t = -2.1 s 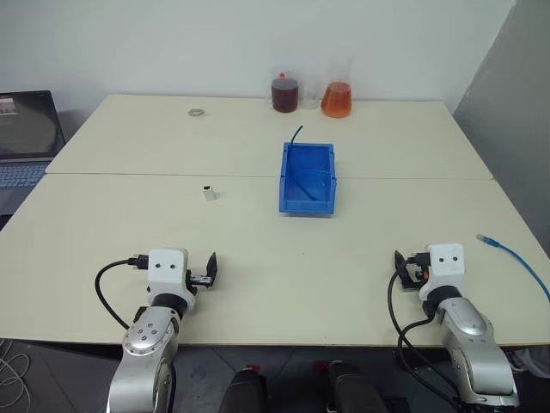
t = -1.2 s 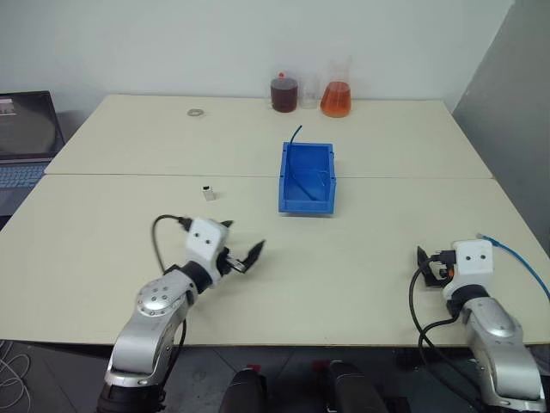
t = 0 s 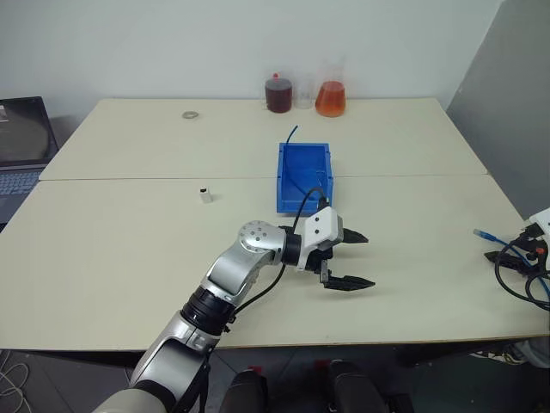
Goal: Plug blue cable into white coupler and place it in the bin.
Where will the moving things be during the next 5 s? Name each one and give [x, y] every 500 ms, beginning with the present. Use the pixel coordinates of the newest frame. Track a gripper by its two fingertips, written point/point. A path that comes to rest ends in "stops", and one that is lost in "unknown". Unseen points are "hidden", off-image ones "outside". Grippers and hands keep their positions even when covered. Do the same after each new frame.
blue ethernet cable: [524, 263] [522, 269] [458, 268] [381, 261] [305, 253] [304, 253] [304, 253] [304, 254] [304, 256] [319, 232] [378, 143]
left gripper: [369, 241]/[376, 284] [369, 241]/[376, 284] [319, 255]/[335, 288] [258, 272]/[284, 293] [196, 289]/[233, 299] [201, 277]/[233, 292] [227, 237]/[240, 265] [250, 238]/[253, 268] [249, 248]/[251, 263] [267, 237]/[268, 242] [315, 183]/[319, 186]
right gripper: [484, 254]/[509, 243] [493, 251]/[498, 248] [429, 250]/[433, 246] [348, 248]/[351, 244] [267, 247]/[269, 243] [282, 258]/[284, 237] [321, 267]/[327, 240] [333, 269]/[344, 244] [332, 263]/[344, 239] [317, 234]/[332, 216] [316, 238]/[331, 226]

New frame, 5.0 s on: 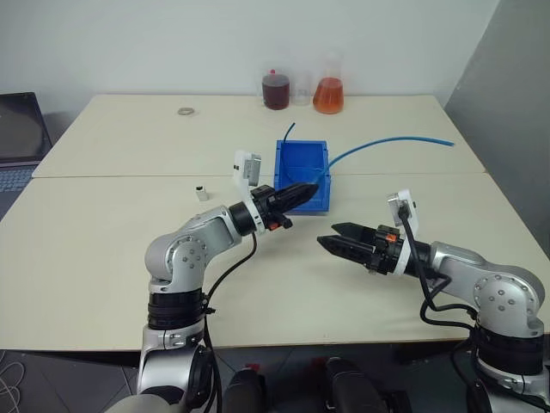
blue ethernet cable: [378, 143] [401, 150] [411, 159] [410, 162] [410, 162] [409, 163] [410, 165] [412, 158] [410, 148] [401, 145] [404, 145]
left gripper: [315, 183]/[319, 186] [323, 209]/[326, 212] [329, 203]/[331, 205] [330, 204]/[332, 207] [329, 209]/[331, 211] [328, 213]/[330, 215] [327, 213]/[329, 216] [307, 211]/[313, 214] [249, 202]/[268, 205] [177, 190]/[215, 189] [189, 190]/[217, 189]
right gripper: [316, 238]/[331, 226] [327, 201]/[325, 192] [312, 210]/[316, 206] [312, 208]/[316, 206] [316, 202]/[320, 200] [319, 199]/[322, 197] [320, 202]/[323, 200] [324, 197]/[326, 195] [326, 187]/[328, 186] stops

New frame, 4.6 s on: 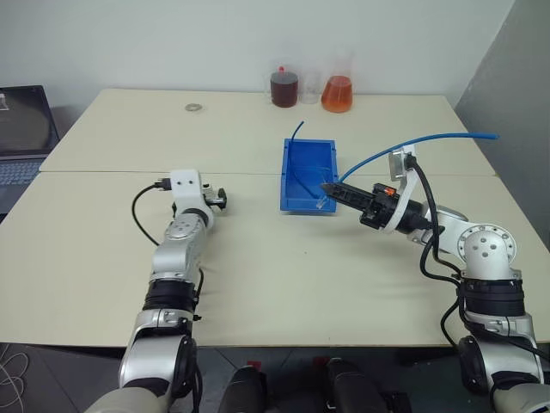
blue ethernet cable: [401, 145] [405, 145] [408, 146] [403, 155] [374, 175] [349, 198] [339, 224] [333, 239] [326, 247] [330, 193] [325, 124]
white coupler: [205, 194] hidden hidden hidden hidden [293, 259] [292, 263] [290, 265] [289, 266] [292, 242] [292, 186]
left gripper: [187, 188]/[222, 188] [189, 191]/[216, 190] [192, 193]/[210, 192] [201, 203]/[214, 203] [254, 231]/[262, 238] [297, 254]/[301, 268] [296, 260]/[300, 274] [294, 261]/[298, 275] [292, 261]/[297, 275] [280, 237]/[288, 262] [260, 195]/[283, 220]
right gripper: [321, 186]/[323, 184] [324, 186]/[326, 184] [327, 186]/[329, 184] [325, 194]/[328, 192] [307, 217]/[309, 212] [290, 237]/[291, 231] [282, 249]/[284, 242] [281, 256]/[282, 250] [278, 259]/[279, 252] [287, 225]/[289, 220] [290, 166]/[291, 162]

